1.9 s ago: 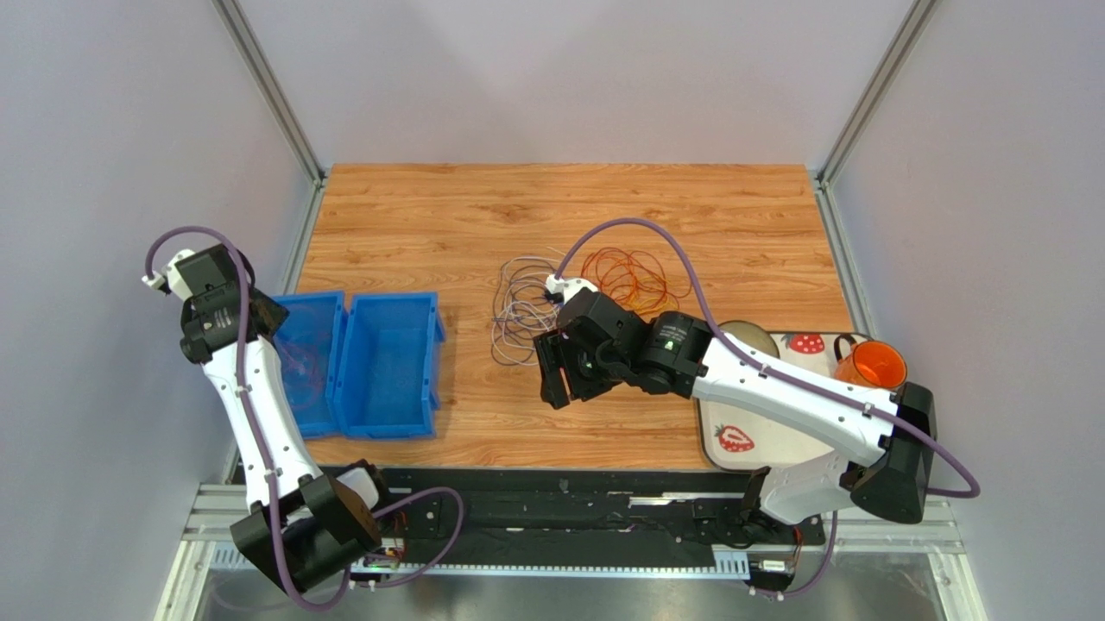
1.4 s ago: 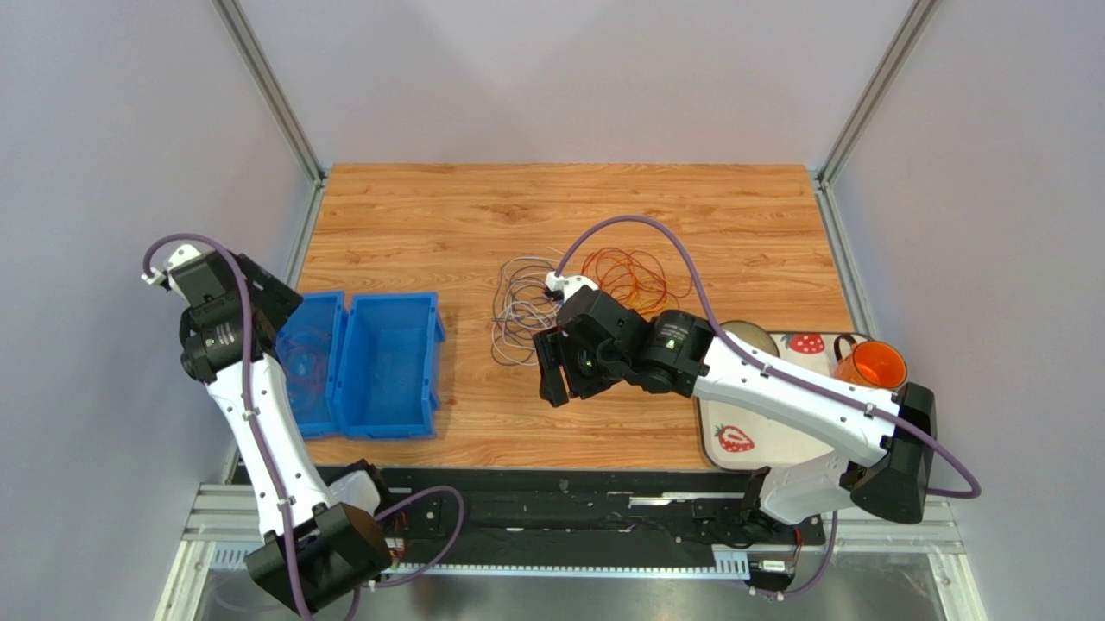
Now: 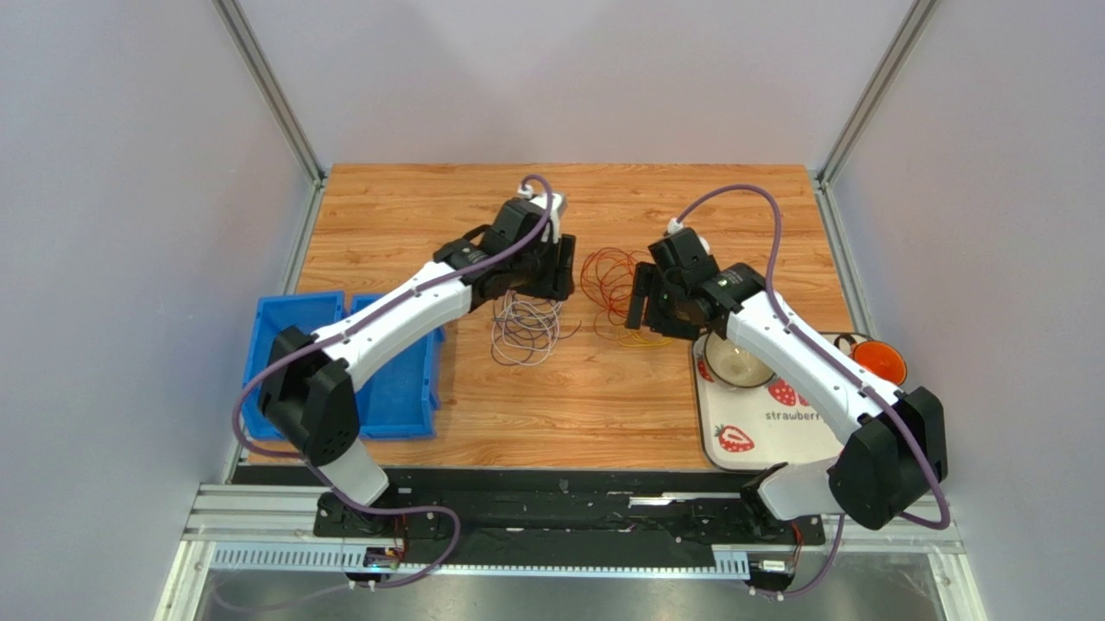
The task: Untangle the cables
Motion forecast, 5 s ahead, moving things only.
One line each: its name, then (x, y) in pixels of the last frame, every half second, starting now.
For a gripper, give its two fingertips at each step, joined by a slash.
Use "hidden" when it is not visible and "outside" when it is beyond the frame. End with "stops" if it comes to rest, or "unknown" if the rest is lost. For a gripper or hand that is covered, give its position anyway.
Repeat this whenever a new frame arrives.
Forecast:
orange cable: (630, 286) (630, 286) (630, 286) (630, 288) (626, 293) (618, 298) (606, 364) stops
robot's left gripper: (544, 283)/(572, 288) (608, 264)/(632, 270) (630, 263)/(651, 268) (637, 276)/(637, 276) (646, 188)/(646, 188) (613, 239)/(613, 239) (613, 338)/(635, 346) (555, 348)/(584, 354) (536, 376)/(566, 372) (549, 380)/(580, 369) (560, 379)/(588, 368)
robot's right gripper: (630, 323)/(666, 330) (664, 318)/(696, 333) (665, 322)/(695, 337) (670, 324)/(699, 340) (671, 321)/(699, 336) (677, 321)/(703, 337) (669, 328)/(695, 343) (656, 352)/(684, 365) (651, 359)/(679, 370) (657, 368)/(685, 378) (659, 369)/(688, 378)

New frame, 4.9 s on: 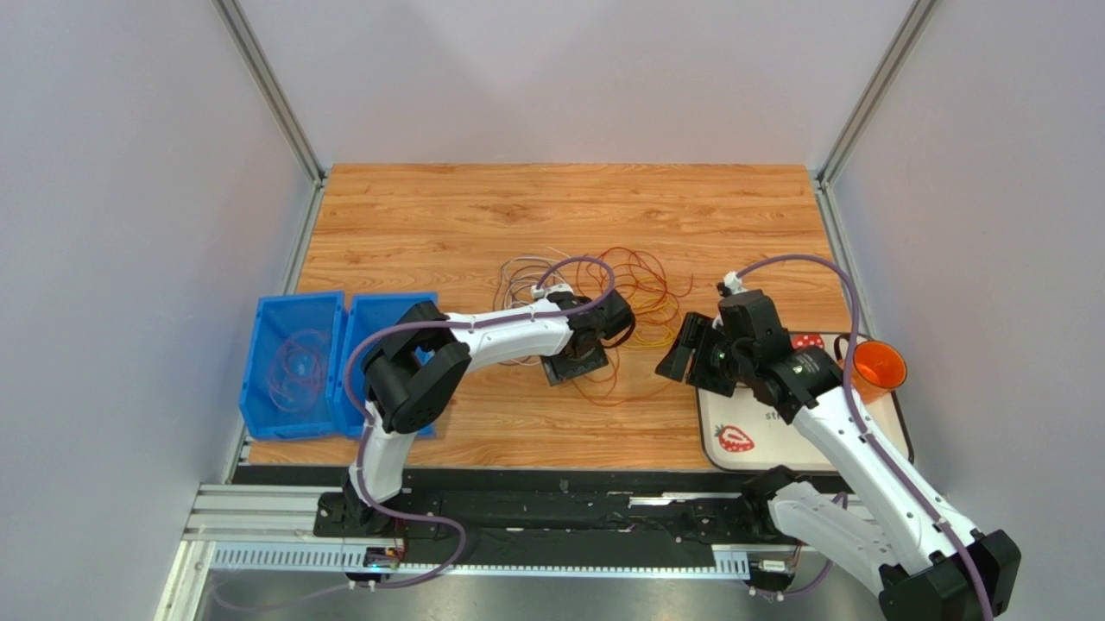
orange cable: (613, 366) (612, 367) (606, 375) (595, 386) (571, 391) (547, 397) (553, 408) stops
robot's left gripper: (560, 379)/(588, 368) (568, 377)/(572, 375) (570, 376)/(570, 376) (546, 372)/(546, 372) (502, 316)/(502, 316) (499, 331)/(499, 331) (501, 373)/(520, 375) (525, 391)/(550, 402) (532, 401)/(552, 417) stops

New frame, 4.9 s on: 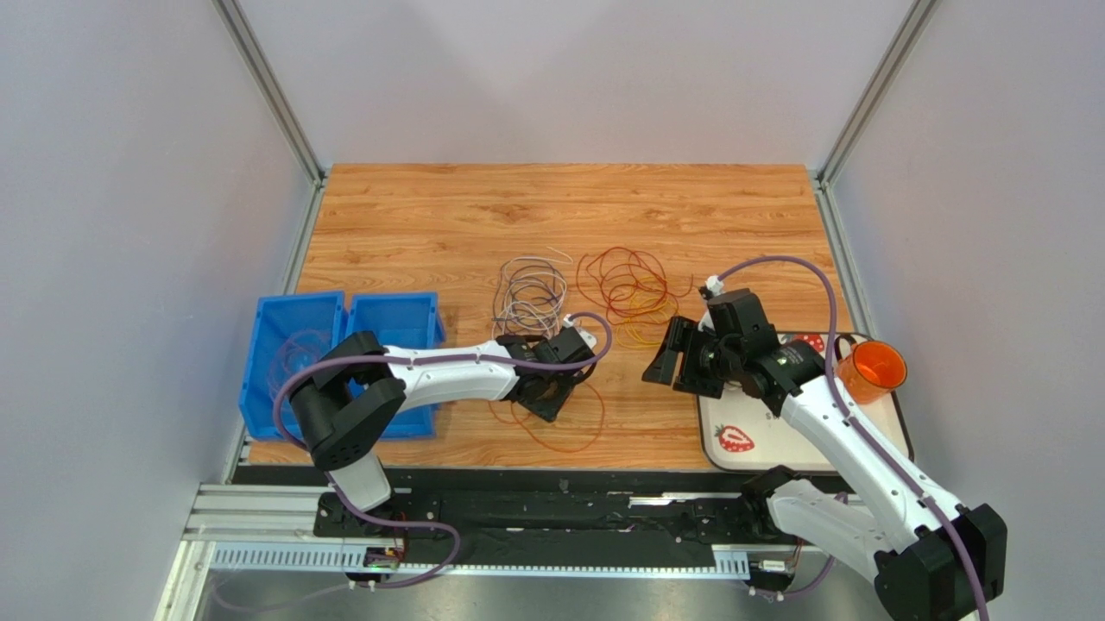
robot's left gripper: (537, 404)/(549, 412) (538, 411)/(538, 411) (532, 404)/(532, 404) (522, 367)/(549, 382) (503, 392)/(541, 412) (517, 395)/(556, 405) (516, 396)/(555, 398) (533, 398)/(541, 397) (533, 401)/(533, 401) (536, 368)/(536, 368) (513, 354)/(513, 354)

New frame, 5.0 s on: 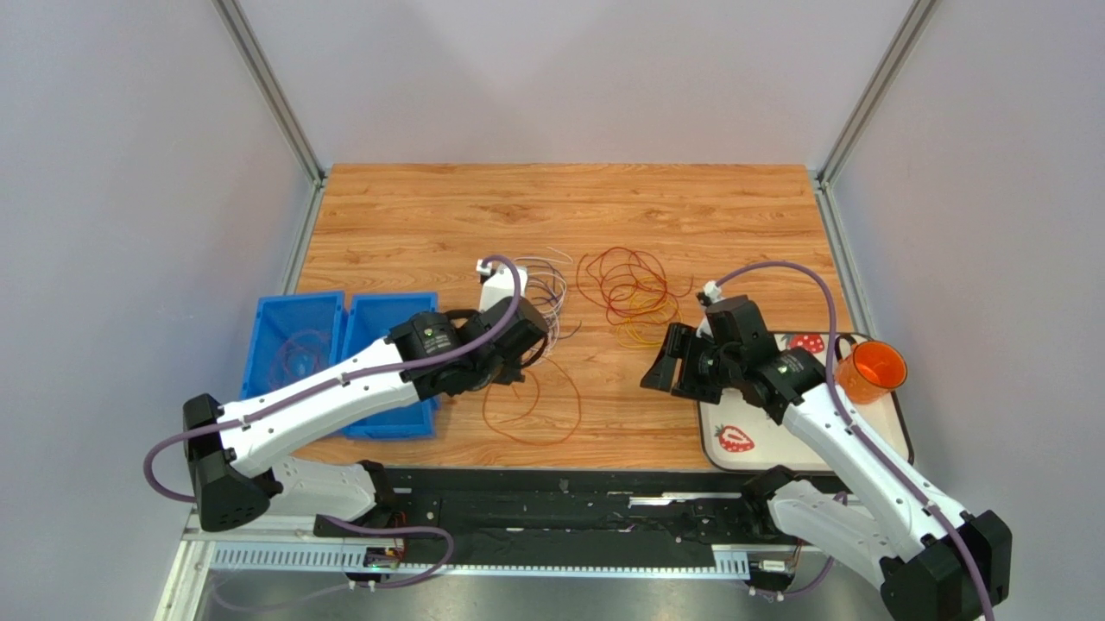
orange cable: (530, 400) (524, 409) (520, 412) (520, 412) (520, 412) (520, 412) (525, 415) (531, 390) (475, 369) (395, 338) (337, 343)
robot's left gripper: (510, 361)/(510, 361) (498, 417)/(499, 417) (502, 415)/(528, 424) (505, 407)/(526, 421) (507, 404)/(524, 415) (509, 405)/(523, 412) (523, 406)/(523, 406) (525, 371)/(525, 371) (459, 330)/(459, 330) (368, 314)/(368, 314) (303, 318)/(303, 318)
robot's right gripper: (643, 383)/(672, 390) (619, 400)/(648, 403) stops

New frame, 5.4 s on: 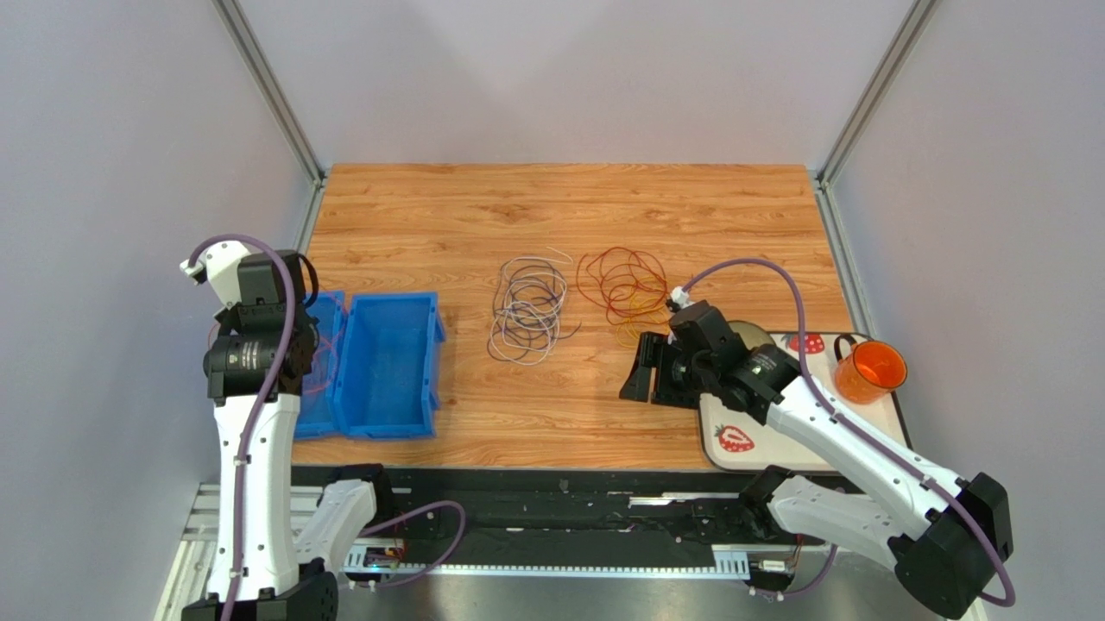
orange cable: (297, 354) (270, 359) (261, 369) (267, 366) (297, 366) stops
robot's left gripper: (274, 327)/(274, 327) (263, 345)/(263, 345) (249, 353)/(249, 353) (247, 351)/(250, 344) (257, 354)/(277, 305) (288, 312)/(320, 273) (398, 282)/(439, 264) (477, 295)/(522, 296) (498, 306)/(539, 311) (554, 294)/(588, 302) (589, 284)/(617, 290)
robot's right gripper: (622, 394)/(652, 398) (618, 398)/(648, 402) (603, 402)/(633, 404) (584, 409)/(615, 409) (582, 412)/(613, 412) (582, 400)/(614, 399) (590, 387)/(624, 384) (603, 361)/(644, 361) (618, 382)/(659, 383) (649, 353)/(688, 361) (652, 345)/(688, 354)

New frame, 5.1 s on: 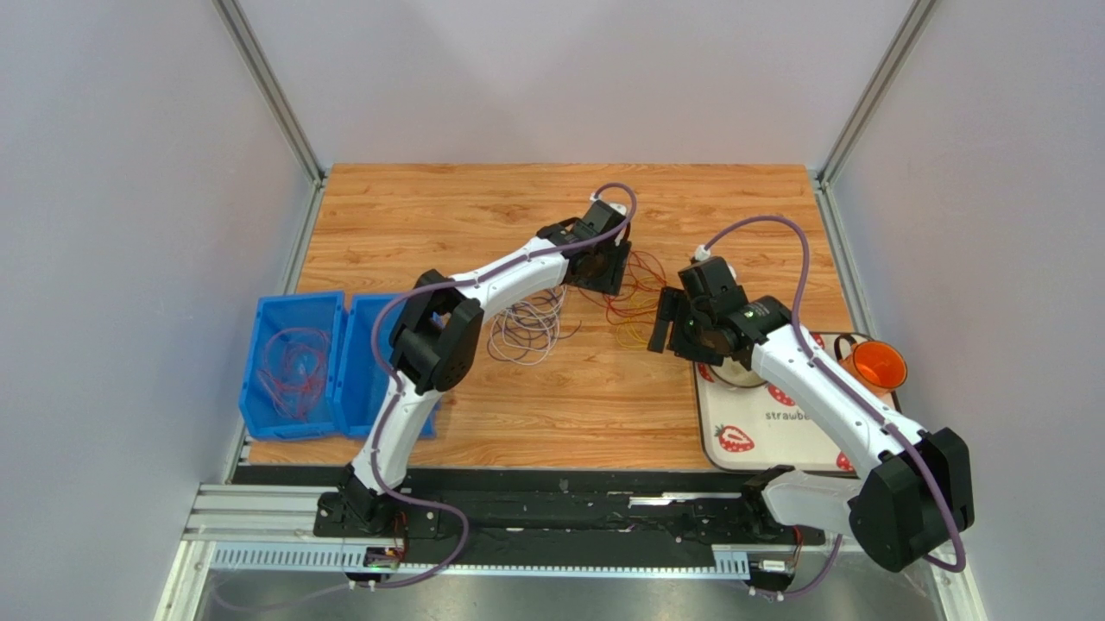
red cable: (622, 285) (622, 285) (622, 285) (623, 288) (629, 246) (615, 301) (591, 406) (594, 425) stops
robot's left gripper: (591, 285)/(616, 291) (594, 290)/(610, 294) (597, 286)/(611, 289) (599, 290)/(599, 290) (611, 196)/(611, 196) (567, 134)/(567, 134) (586, 350)/(586, 350) (581, 371)/(581, 371) (556, 384)/(556, 384) (554, 393)/(554, 393) (552, 395)/(552, 395)
robot's right gripper: (652, 346)/(688, 354) (651, 349)/(686, 356) (652, 353)/(686, 360) (652, 356)/(687, 363) (654, 354)/(687, 362) (656, 353)/(687, 363) (658, 365)/(688, 376) (643, 392)/(673, 401) (615, 416)/(648, 421) (592, 414)/(625, 418) (584, 408)/(603, 411)

